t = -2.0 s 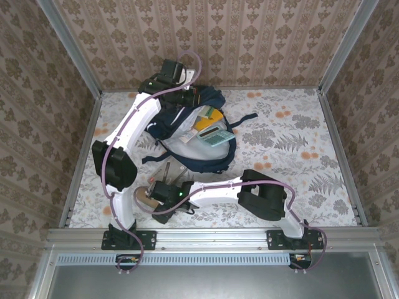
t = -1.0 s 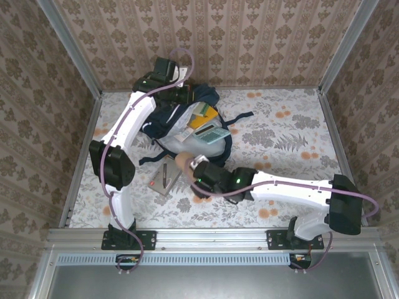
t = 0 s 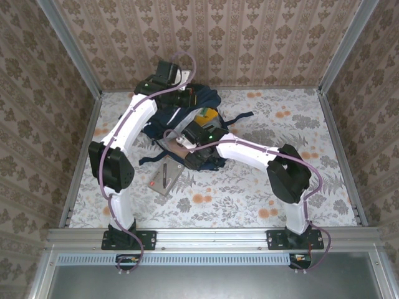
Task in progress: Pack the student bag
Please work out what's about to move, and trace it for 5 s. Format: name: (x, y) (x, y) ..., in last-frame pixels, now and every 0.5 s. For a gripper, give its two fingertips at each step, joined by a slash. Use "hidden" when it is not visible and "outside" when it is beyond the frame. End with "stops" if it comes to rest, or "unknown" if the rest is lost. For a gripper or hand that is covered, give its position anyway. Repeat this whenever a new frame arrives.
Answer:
grey notebook with pen picture: (166, 175) (166, 175) (166, 175) (166, 175) (165, 176) (165, 176) (170, 178) (186, 181) (188, 181) (189, 181) (190, 174)
robot's right gripper: (191, 162)/(199, 153) (189, 157)/(199, 145) (191, 154)/(203, 141) (191, 152)/(202, 140) (185, 156)/(199, 143) (156, 190)/(169, 176) (170, 191)/(184, 178) (191, 191)/(210, 178) (182, 191)/(204, 184) (183, 193)/(203, 186) (183, 201)/(199, 192)

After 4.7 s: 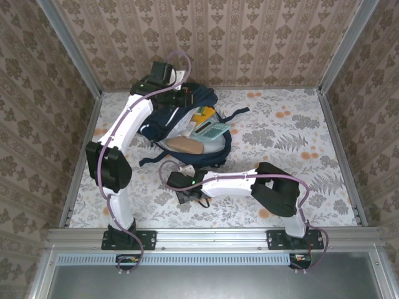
navy backpack: (185, 126) (185, 126) (183, 130) (183, 132) (183, 132) (183, 132) (183, 132) (183, 132) (183, 132) (188, 135) (195, 138)
tan glasses case: (185, 145) (185, 145) (182, 151) (181, 152) (181, 153) (181, 154) (180, 154) (180, 154) (180, 154) (194, 157) (208, 161)
grey notebook with pen picture: (189, 181) (190, 169) (200, 143) (194, 136) (192, 136) (193, 137) (186, 131) (184, 130) (183, 130) hidden hidden
teal calculator: (212, 130) (212, 130) (211, 134) hidden (211, 136) (212, 138) (203, 136) (202, 137) (202, 137) (214, 140) (225, 141)
robot's left gripper: (191, 100)/(191, 100) (190, 100)/(190, 100) (189, 104)/(189, 104) (188, 104)/(188, 104) (190, 106)/(190, 106) (192, 109)/(192, 109) (194, 110)/(194, 110) (191, 110)/(191, 110) (191, 109)/(191, 109) (197, 115)/(197, 115) (211, 124)/(218, 125)
robot's right gripper: (184, 194)/(201, 187) (187, 195)/(204, 185) (203, 159)/(221, 153) (183, 142)/(204, 135) (210, 144)/(224, 143) (220, 143)/(227, 146) (203, 142)/(207, 143) (205, 144)/(217, 147) (215, 152)/(226, 153) (230, 148)/(230, 148) (243, 141)/(253, 142)

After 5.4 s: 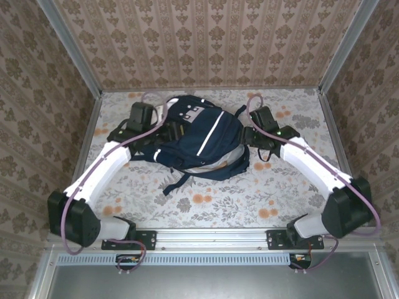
robot's left gripper: (173, 133)/(181, 131) (159, 158)/(165, 151) (156, 164)/(162, 155) (159, 163)/(163, 156) (164, 154)/(164, 154) (167, 160)/(167, 160) (167, 160)/(167, 160) (167, 160)/(167, 160) (161, 160)/(161, 160) (163, 157)/(164, 157) (169, 158)/(169, 158)
robot's right gripper: (244, 136)/(256, 138) (214, 155)/(228, 154) (193, 167)/(207, 163) (174, 179)/(188, 174) (175, 178)/(185, 176) (175, 177)/(183, 176) (179, 172)/(187, 171) (184, 171)/(184, 171) (197, 171)/(197, 171) (192, 173)/(196, 172) (180, 171)/(187, 170)

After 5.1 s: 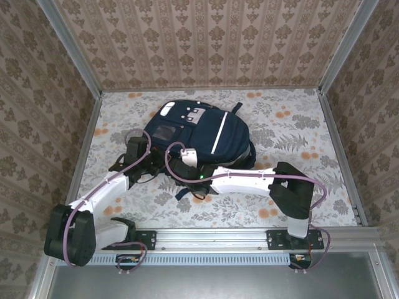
navy backpack: (199, 137) (199, 137) (200, 137) (193, 138) (186, 138) (183, 138) (184, 138) (184, 138) (180, 139) (173, 142) (169, 143)
robot's left gripper: (169, 158)/(170, 158) (170, 157)/(170, 157) (170, 157)/(170, 157) (163, 156)/(163, 155) (150, 154)/(150, 154) (154, 160)/(160, 151) (184, 181)/(191, 173) (191, 178)/(200, 168) (192, 171)/(192, 171) (158, 176)/(158, 176) (142, 167)/(142, 167)
robot's right gripper: (180, 171)/(187, 171) (176, 166)/(186, 166) (187, 166)/(187, 166) (202, 170)/(202, 170) (221, 173)/(221, 173) (207, 178)/(207, 178) (205, 178)/(205, 178) (206, 178)/(206, 178) (207, 177)/(207, 177) (219, 170)/(219, 170) (205, 177)/(205, 177)

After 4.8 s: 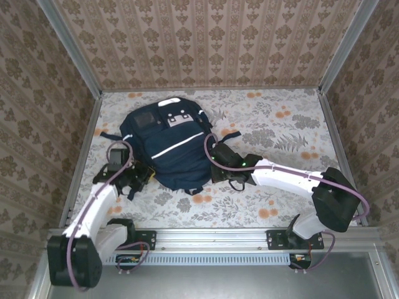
navy backpack: (170, 143) (167, 143) (167, 143) (167, 143) (166, 146) (164, 149) (162, 150) stops
robot's left gripper: (152, 174)/(152, 174) (135, 168)/(140, 160) (163, 191)/(169, 181) (173, 183)/(178, 175) (168, 178)/(168, 178) (157, 183)/(157, 183) (156, 182)/(156, 182) (153, 176)/(171, 162) (108, 146)/(131, 136) (101, 152)/(122, 144) (113, 138)/(135, 134)
robot's right gripper: (216, 171)/(216, 171) (191, 184)/(191, 184) (190, 184)/(190, 184) (190, 184)/(190, 184) (199, 174)/(199, 174) (211, 155)/(211, 155) (210, 144)/(210, 144) (228, 130)/(241, 129) (254, 130)/(279, 132) (271, 143)/(294, 145) (272, 140)/(294, 141)

